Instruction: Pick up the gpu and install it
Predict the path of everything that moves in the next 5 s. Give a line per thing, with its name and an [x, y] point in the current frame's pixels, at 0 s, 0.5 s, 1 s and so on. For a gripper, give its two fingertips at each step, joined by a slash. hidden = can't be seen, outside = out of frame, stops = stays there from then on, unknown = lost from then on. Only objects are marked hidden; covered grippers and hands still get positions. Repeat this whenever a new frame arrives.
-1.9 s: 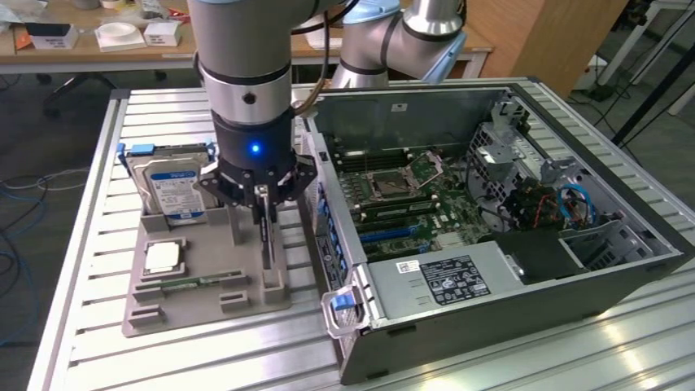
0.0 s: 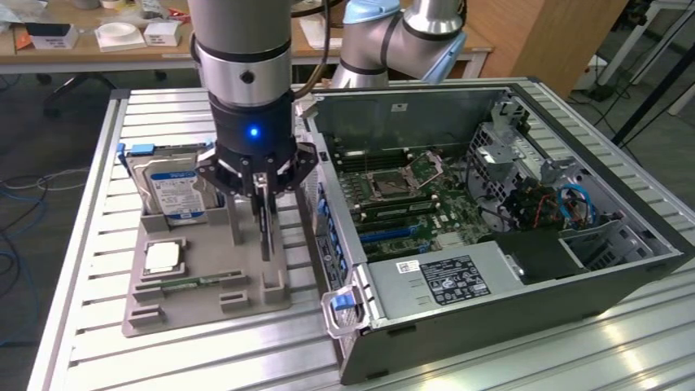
graphics card: [264, 220] [264, 217] [263, 214] [263, 211] [263, 207] [263, 204] [263, 200] [262, 197] [262, 193] [262, 190] [261, 186]
gripper: [271, 210]/[258, 211] [271, 207]/[258, 208] [270, 203]/[257, 205] [270, 200]/[257, 201] [270, 197]/[257, 198] [270, 194]/[256, 195] [270, 191]/[256, 192] [269, 188]/[256, 189] [269, 185]/[255, 186] [269, 182]/[255, 183] [269, 178]/[255, 179]

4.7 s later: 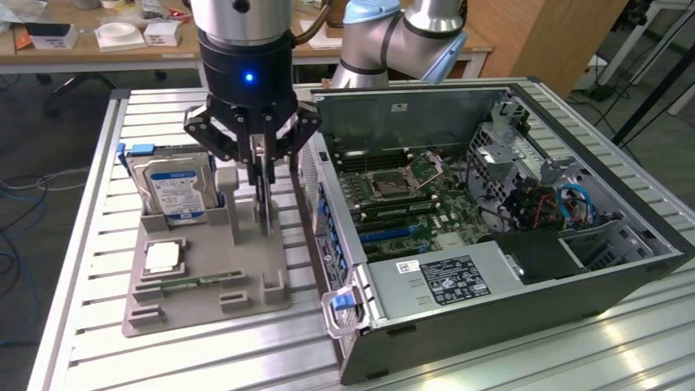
graphics card: [262, 189] [261, 184] [261, 178] [260, 173] [260, 167] [260, 162] [260, 158] [260, 156] [260, 155] [264, 155] [267, 154]
gripper: [269, 180]/[255, 181] [269, 176]/[254, 177] [268, 171]/[254, 172] [268, 167]/[253, 168] [268, 162]/[253, 163] [267, 158]/[252, 158] [267, 153]/[252, 154] [267, 152]/[252, 153] [268, 152]/[253, 153] [272, 152]/[257, 153] [275, 152]/[260, 152]

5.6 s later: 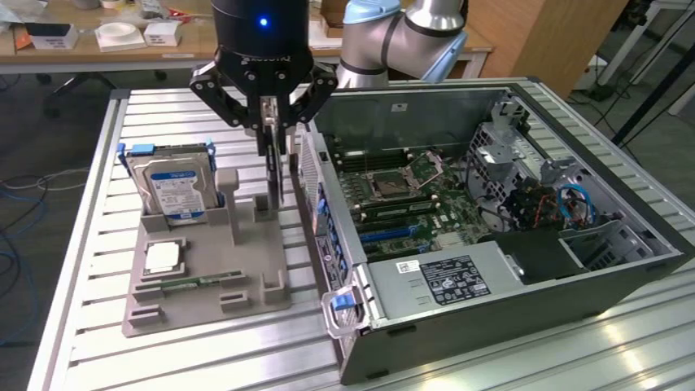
graphics card: [271, 153] [275, 153] [279, 152] [282, 152] [283, 150] [288, 149] [293, 149] [298, 147] [302, 146] [306, 145] [311, 144]
gripper: [279, 151]/[264, 152] [282, 151]/[267, 152] [285, 150]/[270, 151] [289, 150]/[274, 151] [290, 148]/[275, 149] [294, 148]/[279, 148] [299, 147]/[284, 148] [304, 146]/[290, 147] [310, 146]/[295, 147] [311, 143]/[297, 144] [314, 141]/[299, 142]

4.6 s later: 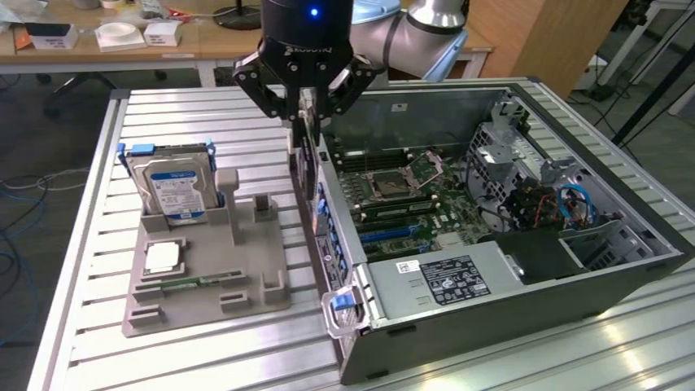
graphics card: [307, 144] [312, 144] [316, 143] [320, 142] [325, 142] [330, 141] [335, 141] [340, 140] [343, 140] [347, 140] [351, 140]
gripper: [312, 143]/[297, 143] [315, 141]/[300, 142] [319, 141]/[305, 141] [325, 140]/[310, 141] [330, 139]/[316, 140] [335, 139]/[321, 139] [340, 138]/[326, 139] [342, 138]/[328, 139] [342, 138]/[328, 139] [346, 138]/[332, 138] [352, 137]/[339, 138]

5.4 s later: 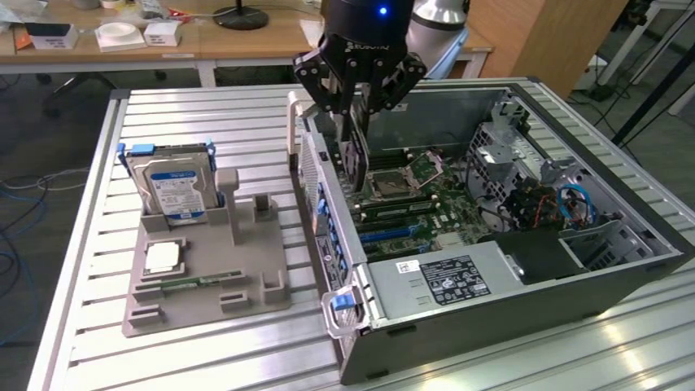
graphics card: [354, 140] [361, 139] [372, 139] [385, 138] [391, 137] [398, 136] [405, 135] [412, 135] [420, 134] [428, 133] [434, 132]
gripper: [357, 136]/[344, 137] [364, 136]/[351, 137] [377, 135]/[363, 135] [386, 134]/[373, 134] [394, 133]/[381, 134] [401, 132]/[388, 133] [408, 132]/[395, 132] [414, 131]/[402, 132] [422, 130]/[410, 131] [430, 130]/[417, 130] [437, 129]/[425, 130]

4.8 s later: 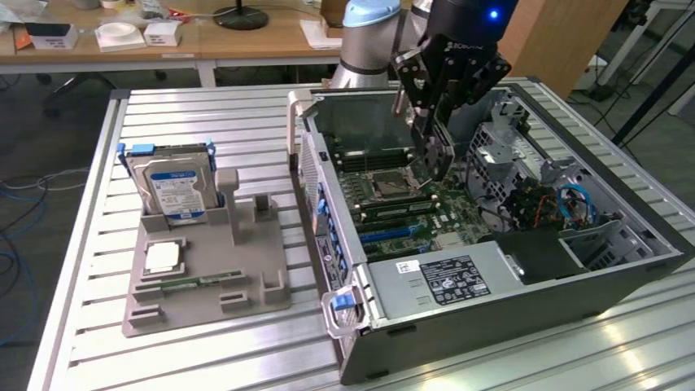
graphics card: [432, 133] [437, 132] [441, 132] [445, 131] stops
gripper: [434, 129]/[422, 130] [440, 129]/[428, 129] [445, 128]/[434, 129] [450, 128]/[439, 128] stops

